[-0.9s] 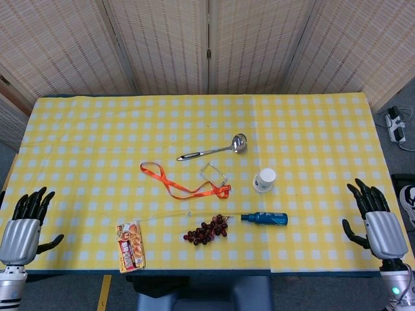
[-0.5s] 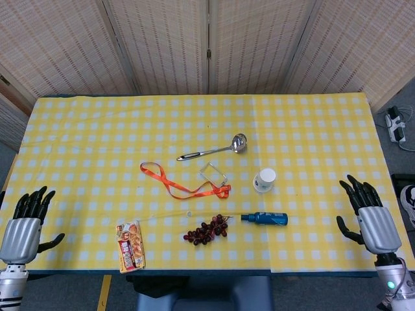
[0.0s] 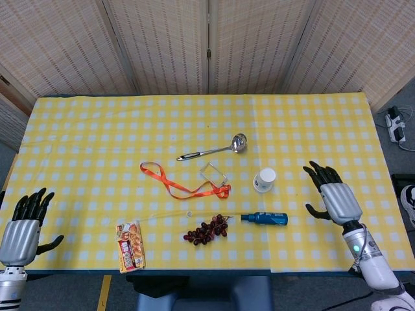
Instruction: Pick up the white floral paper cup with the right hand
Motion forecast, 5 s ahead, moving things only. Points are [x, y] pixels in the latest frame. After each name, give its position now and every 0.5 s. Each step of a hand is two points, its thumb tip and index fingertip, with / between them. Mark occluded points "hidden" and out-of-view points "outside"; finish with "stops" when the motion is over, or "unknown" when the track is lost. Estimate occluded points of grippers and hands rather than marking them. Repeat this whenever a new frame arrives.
white floral paper cup: [264, 180] [264, 180] [264, 180] [264, 180] [264, 180] [263, 179] [267, 176] [255, 178] [247, 184] stops
right hand: [307, 205]/[303, 167] [279, 194]/[272, 164] [272, 189]/[265, 163] [270, 184]/[264, 164] [268, 183]/[263, 166] [268, 183]/[263, 167] [273, 181]/[268, 163] [263, 185]/[255, 165] [254, 187]/[246, 170] [255, 187]/[249, 170] [278, 189]/[274, 163]

